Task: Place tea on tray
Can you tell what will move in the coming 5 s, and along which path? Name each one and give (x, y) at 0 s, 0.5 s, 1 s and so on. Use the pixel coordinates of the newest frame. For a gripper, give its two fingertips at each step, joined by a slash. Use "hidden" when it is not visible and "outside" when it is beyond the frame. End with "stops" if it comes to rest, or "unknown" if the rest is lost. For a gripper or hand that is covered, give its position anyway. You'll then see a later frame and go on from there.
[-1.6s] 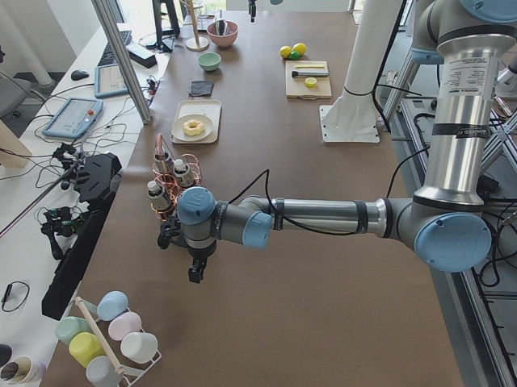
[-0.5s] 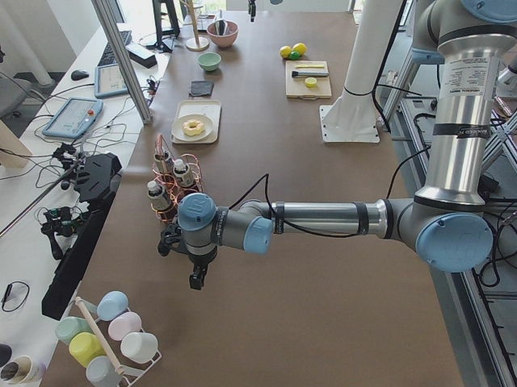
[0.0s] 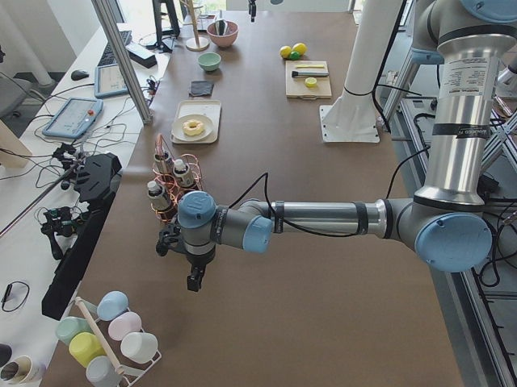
robot's left gripper: (198, 287)/(208, 260) (198, 285)/(207, 258) (196, 275)/(206, 248) (203, 235)/(211, 210) (214, 191)/(216, 168) (211, 170)/(212, 150) (198, 170)/(201, 151) (183, 177)/(187, 159) (179, 174)/(184, 158) (179, 174)/(183, 160) (177, 173)/(180, 163)

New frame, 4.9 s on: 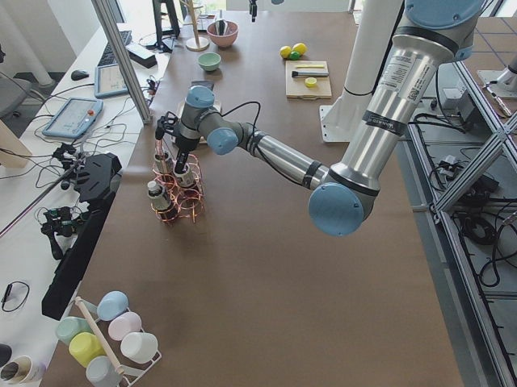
tea bottle with white cap: (186, 180) (185, 172) (185, 165) (187, 154) (194, 137) (218, 115) (240, 107) (259, 106) (262, 108) stops
robot's left gripper: (178, 173)/(181, 162) (176, 170)/(178, 164) (171, 157)/(173, 151) (176, 141)/(178, 134) (187, 119)/(189, 112) (215, 94)/(216, 89) (241, 85)/(241, 81) (257, 92)/(258, 88) (261, 94)/(261, 90) (261, 96)/(262, 92) (261, 99)/(262, 92)

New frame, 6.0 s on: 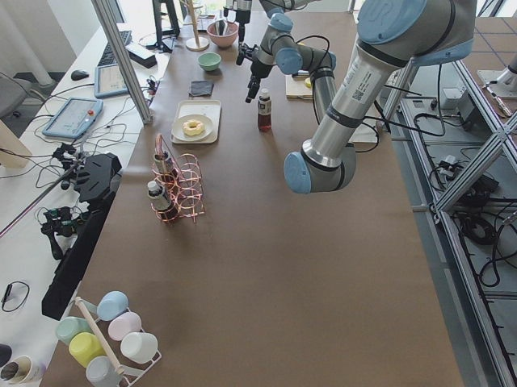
tea bottle with white cap: (264, 111) (264, 111) (264, 111) (264, 111) (264, 111) (263, 109) (256, 100) (247, 91) (221, 86) (195, 82) (194, 89)
robot's left gripper: (247, 103)/(250, 90) (227, 126)/(232, 112) (212, 173)/(222, 157) (214, 194)/(224, 175) (216, 195)/(226, 176) (216, 194)/(226, 175) (216, 194)/(226, 175) (216, 193)/(226, 174) stops
robot's right gripper: (240, 50)/(239, 45) (252, 66)/(253, 60) (269, 80)/(269, 72) (264, 95)/(265, 85) (262, 98)/(262, 88) (263, 99)/(263, 89) (262, 96)/(263, 92) (246, 76)/(247, 72) (202, 66)/(203, 62) (186, 69)/(187, 65) (185, 76)/(186, 72)

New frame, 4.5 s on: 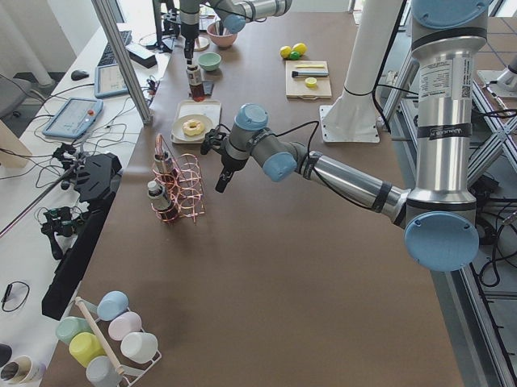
tea bottle with white cap: (195, 82) (194, 89) (194, 94) stops
robot's left gripper: (219, 191)/(229, 172) (219, 191)/(229, 172) (219, 192)/(229, 173) (219, 193)/(229, 174) (219, 193)/(229, 174) (216, 198)/(226, 177) (197, 222)/(210, 200) (205, 246)/(218, 220) (221, 274)/(230, 246) (228, 281)/(234, 251) (225, 278)/(231, 249)
robot's right gripper: (186, 69)/(187, 65) (185, 76)/(186, 72) (188, 80)/(188, 76) (188, 80)/(189, 76) (187, 81)/(189, 73) (185, 60)/(185, 50) (202, 32)/(200, 24) (229, 15)/(226, 7) (246, 9)/(243, 2) (251, 9)/(249, 3) (251, 9)/(248, 2)

